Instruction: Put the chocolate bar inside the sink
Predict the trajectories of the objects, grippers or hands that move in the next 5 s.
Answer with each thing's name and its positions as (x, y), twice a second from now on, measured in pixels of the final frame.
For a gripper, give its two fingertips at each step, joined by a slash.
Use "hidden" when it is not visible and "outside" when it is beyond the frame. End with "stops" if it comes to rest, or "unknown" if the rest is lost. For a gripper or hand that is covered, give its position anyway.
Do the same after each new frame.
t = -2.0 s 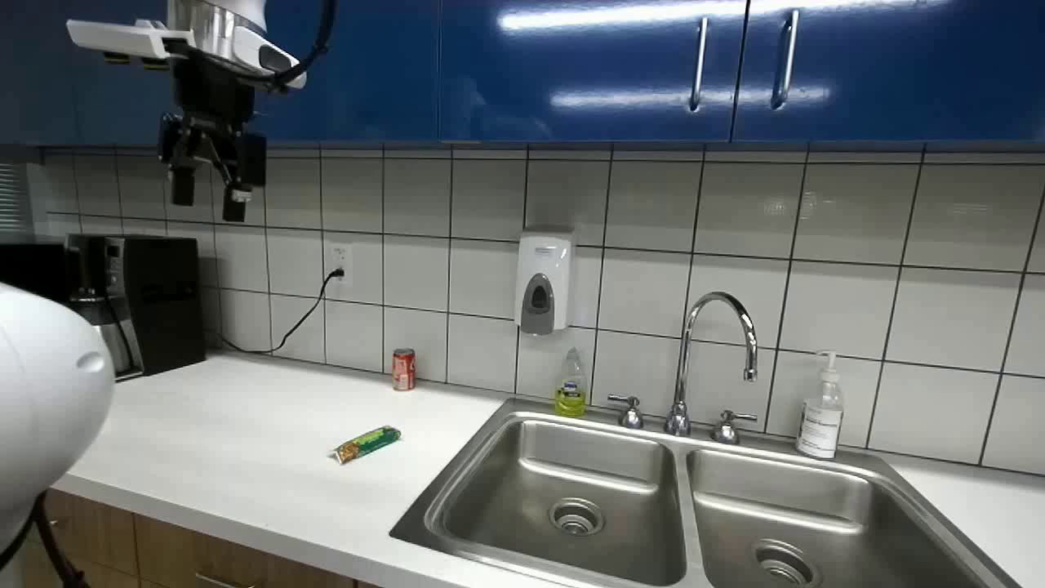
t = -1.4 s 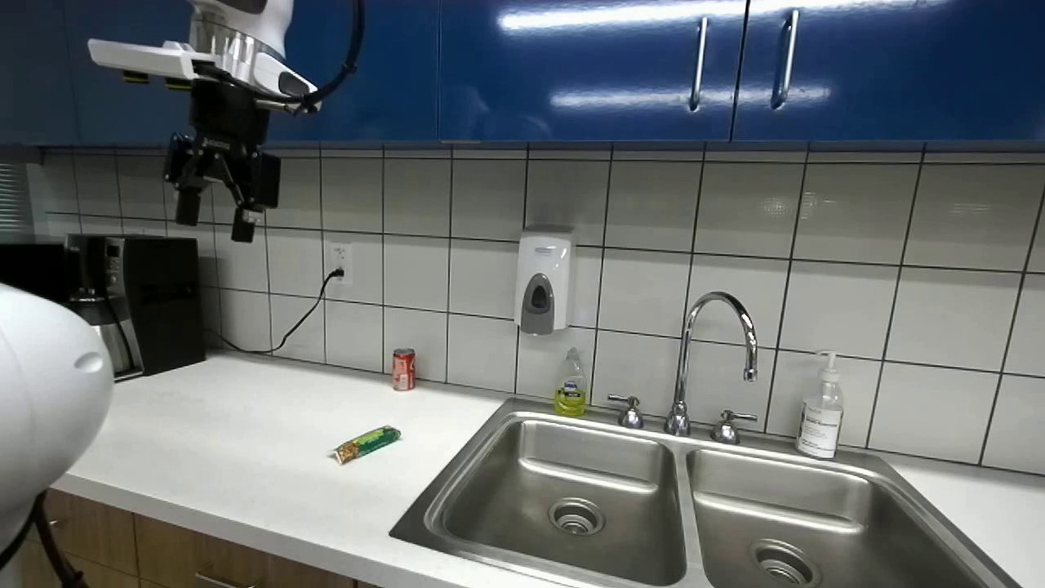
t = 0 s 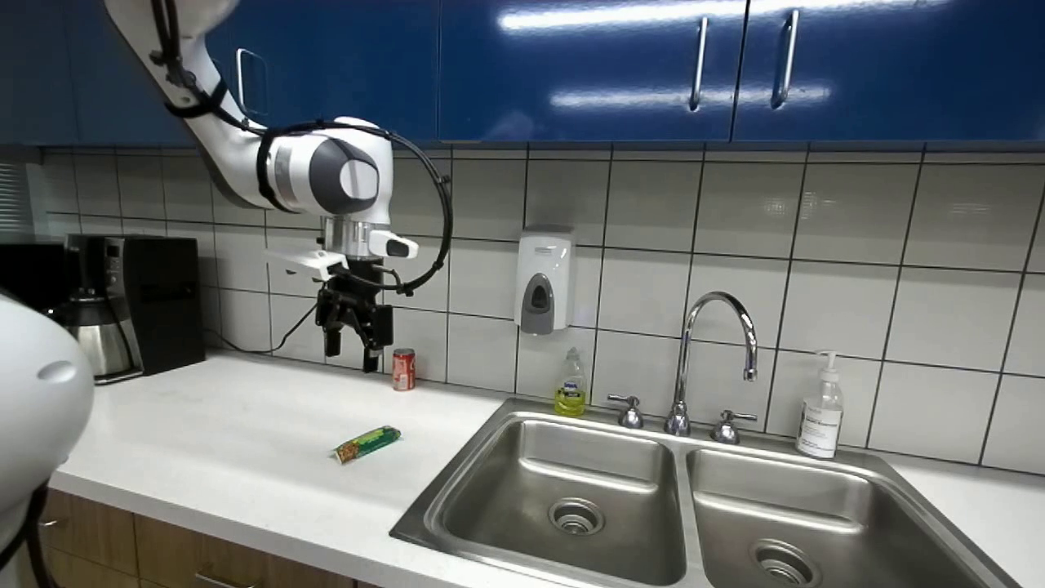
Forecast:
gripper: (372, 370)/(334, 356) (370, 398)/(334, 384) (371, 401)/(336, 386) (372, 410)/(337, 397) (377, 425)/(343, 412) (385, 433)/(352, 421) (388, 432)/(355, 422) (384, 437)/(355, 427) (384, 441)/(356, 431) stops

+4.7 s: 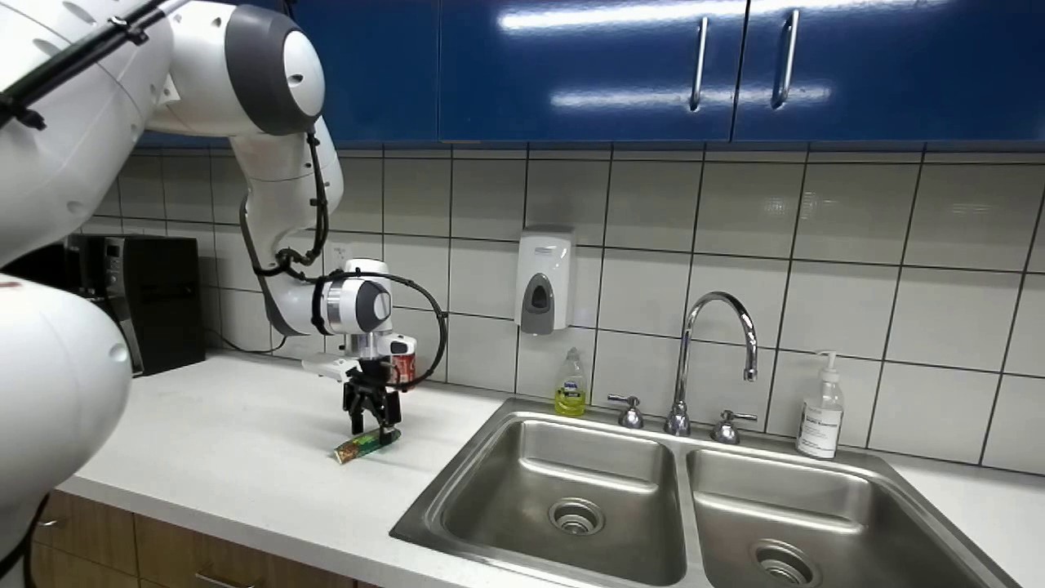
green-wrapped chocolate bar: (366, 444) (366, 444) (367, 443) (368, 432) (371, 408) (386, 408) (435, 422) (489, 441) (524, 461) (560, 480) (560, 514)
gripper: (387, 443)/(359, 434) (385, 446)/(363, 440) (381, 444)/(369, 440) (384, 438)/(372, 434) (383, 408)/(371, 403) (398, 410)/(387, 404) (448, 428)/(439, 420) (517, 450)/(508, 440) (569, 465)/(559, 453) (590, 481)/(579, 470) (574, 522)/(563, 512)

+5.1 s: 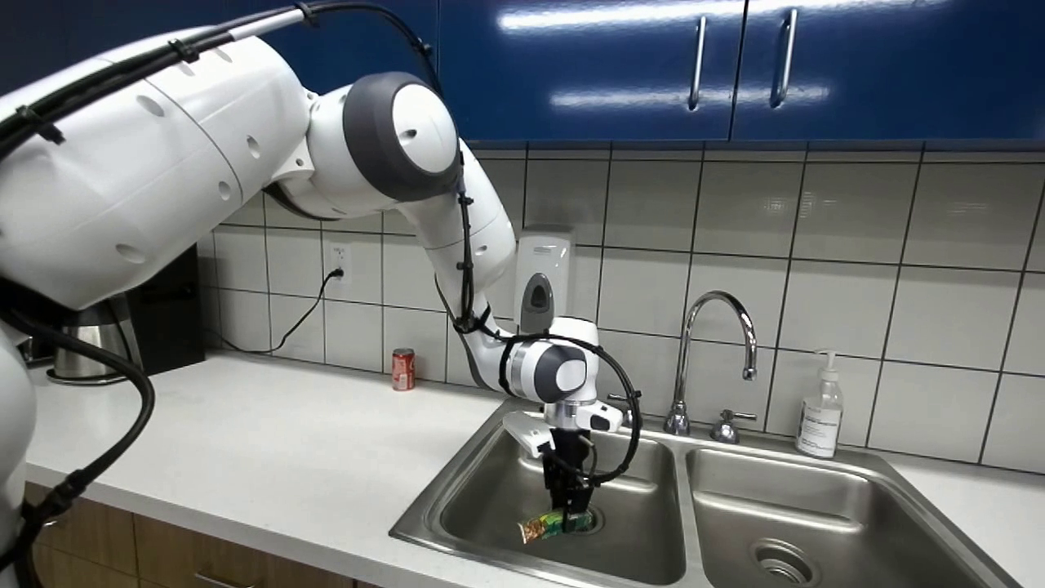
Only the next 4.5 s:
green-wrapped chocolate bar: (555, 524) (546, 538) (543, 543) stops
gripper: (570, 531)/(559, 520) (561, 547)/(550, 536) (554, 555)/(543, 544) (553, 558)/(537, 543) (559, 540)/(533, 519) (560, 497)/(533, 477) (533, 459)/(506, 440) (480, 421)/(446, 405) (407, 415)/(361, 402) (358, 411)/(305, 401)

